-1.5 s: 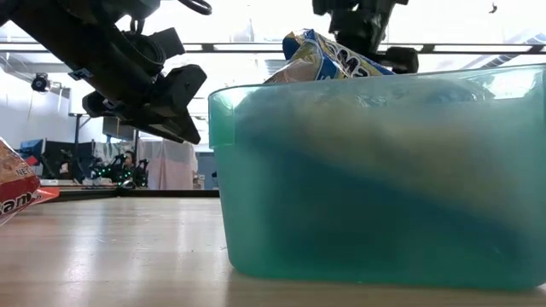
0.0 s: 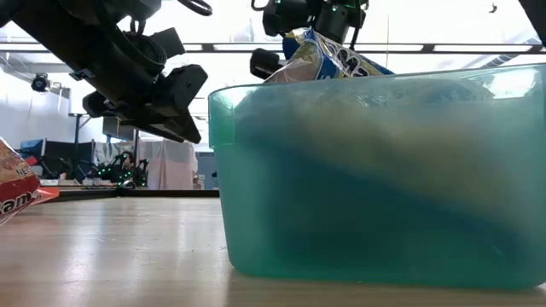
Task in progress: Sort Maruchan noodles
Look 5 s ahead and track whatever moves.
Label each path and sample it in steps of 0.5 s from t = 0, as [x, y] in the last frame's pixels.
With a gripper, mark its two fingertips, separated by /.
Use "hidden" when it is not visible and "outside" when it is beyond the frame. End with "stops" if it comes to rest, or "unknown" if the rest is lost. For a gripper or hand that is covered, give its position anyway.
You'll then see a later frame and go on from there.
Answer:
translucent yellow plastic bin: hidden hidden hidden hidden [230, 183] [230, 183] [230, 183] [234, 183] [249, 183] hidden hidden
left gripper: [200, 142]/[183, 142] [200, 142]/[183, 142] [200, 142]/[183, 142] [200, 142]/[183, 142] [200, 142]/[183, 142] [200, 142]/[183, 142] [202, 156]/[185, 154] [202, 148]/[186, 146] [189, 134]/[174, 132] [188, 134]/[173, 132] [185, 133]/[170, 131]
right gripper: [303, 141]/[324, 141] [296, 155]/[317, 155] [291, 156]/[311, 156] [288, 153]/[306, 153] [282, 158]/[299, 158] [273, 175]/[288, 175] [271, 181]/[287, 181] [274, 184]/[290, 184] [289, 186]/[305, 186] [308, 180]/[323, 180] [305, 178]/[320, 178]

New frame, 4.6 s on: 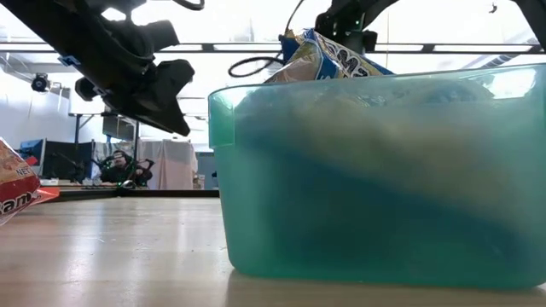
left gripper: [188, 134]/[172, 132] [184, 132]/[169, 130] [186, 135]/[170, 134] [187, 138]/[172, 137] [193, 150]/[177, 151] [206, 177]/[190, 182] [228, 175]/[213, 181] [233, 173]/[218, 178] [237, 168]/[221, 172] [233, 145]/[218, 150] [227, 105]/[215, 112]
right gripper: [311, 179]/[327, 179] [303, 177]/[318, 177] [295, 176]/[310, 176] [286, 175]/[302, 175] [282, 176]/[297, 176] [282, 179]/[297, 179] [293, 179]/[308, 179] [319, 174]/[334, 174] [353, 161]/[368, 161] [377, 142]/[392, 142] [373, 132]/[389, 132]

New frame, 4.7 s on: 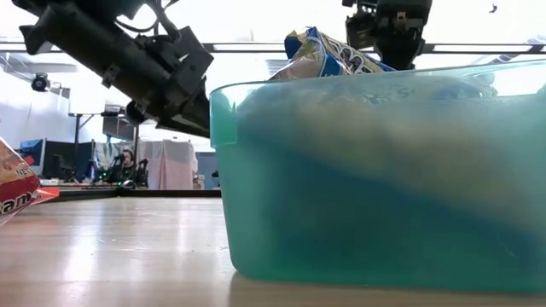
left gripper: [230, 135]/[216, 139] [225, 86]/[214, 94] [233, 85]/[221, 95] [228, 58]/[219, 72] [224, 64]/[216, 79] [228, 75]/[218, 88] [239, 70]/[229, 83] [255, 37]/[245, 52] [256, 38]/[246, 52] [253, 45]/[243, 58] [250, 52]/[240, 63]
right gripper: [384, 136]/[399, 136] [366, 129]/[381, 129] [386, 135]/[403, 135] [461, 147]/[480, 147] [506, 158]/[527, 158] outside outside outside [508, 183]/[537, 183] [499, 189]/[530, 189] [490, 194]/[523, 194]

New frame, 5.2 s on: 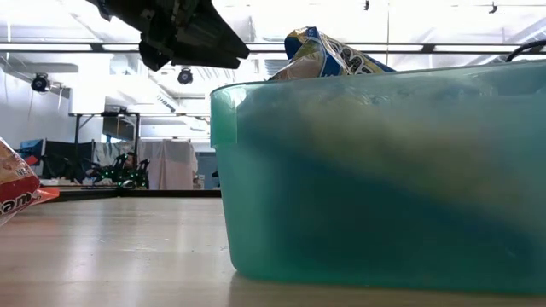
left gripper: [248, 55]/[239, 66] [249, 55]/[240, 66] [250, 56]/[240, 67] [250, 56]/[240, 67] [250, 56]/[240, 67] [250, 56]/[240, 67] [251, 54]/[240, 65] [258, 34]/[247, 48] [272, 14]/[261, 31] [289, 14]/[278, 33] [288, 10]/[282, 31]
right gripper: [486, 196]/[520, 196] [486, 196]/[520, 196] [482, 196]/[512, 196] [473, 196]/[499, 196] [469, 196]/[485, 196] [469, 196]/[479, 196] [466, 190]/[476, 190] [448, 156]/[458, 156] [422, 102]/[431, 104] [390, 38]/[396, 44] [367, 0]/[372, 6]

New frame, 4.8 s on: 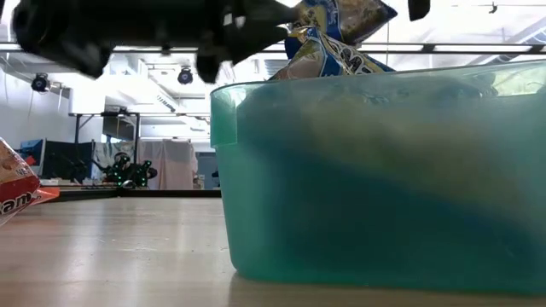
blue Maruchan ramen packet: [341, 12] [334, 6] [331, 0] [331, 0] hidden hidden [336, 0] [336, 0] [336, 0] [345, 0] [351, 0]
left gripper: [299, 14]/[288, 34] [271, 4]/[273, 26] [260, 0]/[271, 17] [282, 0]/[288, 0] [288, 0]/[298, 2] [291, 0]/[300, 1] [293, 0]/[301, 0] [292, 0]/[299, 0] [287, 0]/[293, 0] stops
right gripper: [371, 0]/[375, 9] [362, 0]/[366, 2] outside outside outside outside outside outside outside outside outside

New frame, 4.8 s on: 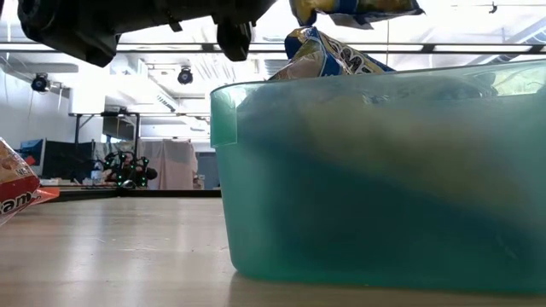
blue Maruchan ramen packet: [367, 109] [367, 109] [366, 110] [365, 111] [364, 112] [363, 114] [362, 116] [361, 117] [361, 117] [360, 118] [355, 121]
blue Maruchan ramen packet: [354, 0] [346, 0] [338, 1] [330, 2] [317, 7] [304, 13] [290, 19] [290, 19] [290, 20] [290, 21] [292, 26]
left gripper: [292, 0]/[294, 0] [286, 0]/[288, 0] [259, 0]/[262, 0] [232, 0]/[236, 0] outside outside outside outside outside outside outside
right gripper: outside outside outside outside outside outside [388, 0]/[397, 0] [384, 0]/[392, 0] [379, 0]/[388, 0] [376, 0]/[385, 1] [380, 0]/[389, 3]

